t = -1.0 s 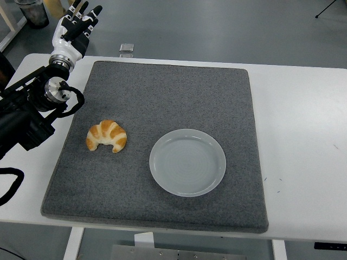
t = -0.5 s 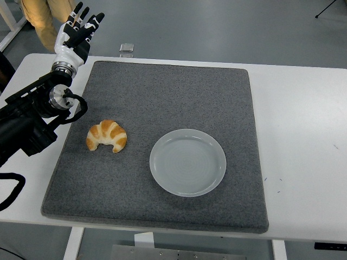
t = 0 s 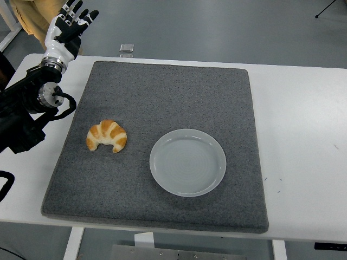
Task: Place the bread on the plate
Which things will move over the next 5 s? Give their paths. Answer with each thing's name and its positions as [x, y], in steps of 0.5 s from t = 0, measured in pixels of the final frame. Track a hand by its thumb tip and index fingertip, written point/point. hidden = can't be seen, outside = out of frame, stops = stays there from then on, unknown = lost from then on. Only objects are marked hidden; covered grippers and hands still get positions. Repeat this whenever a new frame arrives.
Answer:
croissant bread: [107, 135] [107, 135] [107, 135] [107, 135] [107, 135] [107, 135] [107, 135] [106, 132] [108, 102] [122, 47] [174, 60]
black and white robot hand: [98, 12]/[73, 0] [127, 45]/[116, 10] [133, 107]/[149, 64] [103, 143]/[134, 110] [97, 148]/[130, 118] [99, 150]/[131, 122] [105, 151]/[132, 129] [111, 142]/[128, 132] [114, 112]/[130, 103] [129, 59]/[148, 47] [179, 73]/[202, 61]

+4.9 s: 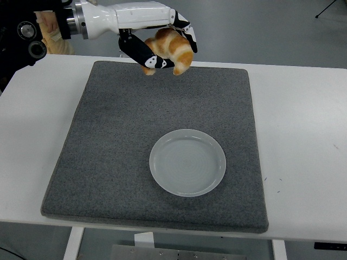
croissant bread: [168, 51] [203, 102] [191, 139] [184, 153] [179, 158] [175, 157] stops
black and white robot hand: [173, 64]/[196, 52] [208, 115]/[232, 108] [195, 150]/[216, 146] [187, 162]/[206, 161] [182, 167]/[200, 165] [176, 169]/[209, 157] [190, 155]/[231, 129] [198, 106]/[227, 62] [164, 39]/[162, 12] [131, 11]/[112, 0] [114, 18]/[96, 0]

